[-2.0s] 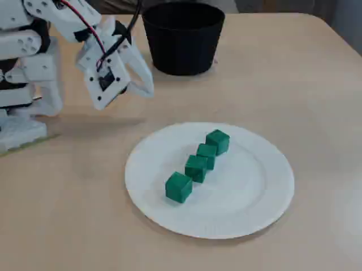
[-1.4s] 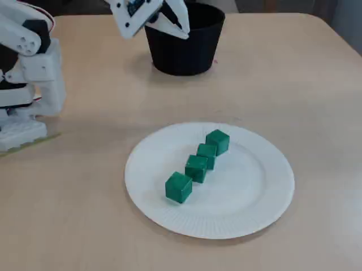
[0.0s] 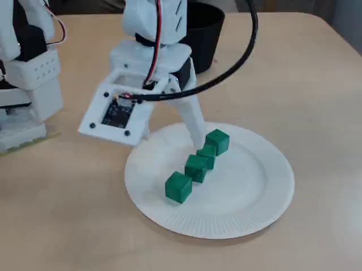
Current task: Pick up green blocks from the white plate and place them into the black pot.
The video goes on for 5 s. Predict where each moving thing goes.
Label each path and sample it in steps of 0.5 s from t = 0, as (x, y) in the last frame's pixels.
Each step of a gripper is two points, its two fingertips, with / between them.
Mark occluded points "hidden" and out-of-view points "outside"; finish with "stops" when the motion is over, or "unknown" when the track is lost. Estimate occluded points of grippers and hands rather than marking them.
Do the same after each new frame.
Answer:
green block: (196, 169) (196, 169) (200, 165) (212, 146) hidden hidden hidden hidden hidden hidden hidden
gripper: (149, 140)/(196, 151) (172, 161)/(223, 171) (181, 173)/(199, 178) (225, 114)/(242, 112) outside (189, 5)/outside (189, 13)/(198, 0) (178, 79)/(178, 78) (158, 122)/(183, 122) (178, 148)/(232, 153) (185, 152)/(229, 160)

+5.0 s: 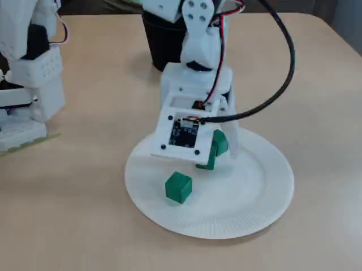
green block: (206, 156) (226, 110) (245, 63) hidden hidden hidden hidden hidden hidden hidden hidden
gripper: (185, 152)/(229, 160) (199, 162)/(212, 164) (245, 68)/(260, 61) outside (184, 4)/outside (191, 18)/(192, 17) (169, 94)/(169, 94) (155, 152)/(155, 152) (158, 171)/(201, 186) (171, 191)/(187, 197) (194, 179)/(208, 182)

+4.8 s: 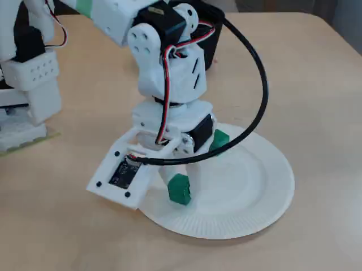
gripper: (179, 194)/(192, 198) (235, 84)/(249, 79) outside outside (182, 9)/outside (195, 29)/(195, 29) (196, 86)/(196, 86) (197, 110)/(210, 117) (169, 108)/(200, 125) (166, 111)/(200, 124) (181, 127)/(215, 139)

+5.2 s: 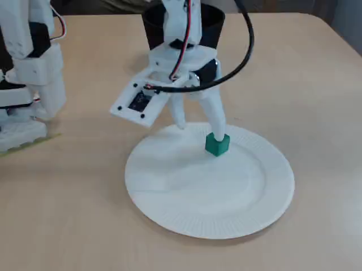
green block: (217, 142) (213, 142) (204, 141) (238, 134) hidden hidden hidden hidden hidden hidden hidden
gripper: (184, 131)/(217, 143) (200, 135)/(233, 147) (201, 141)/(216, 147) (230, 138)/(242, 140) outside outside outside outside (169, 23)/(169, 23) (149, 97)/(149, 97) (148, 100)/(148, 100)

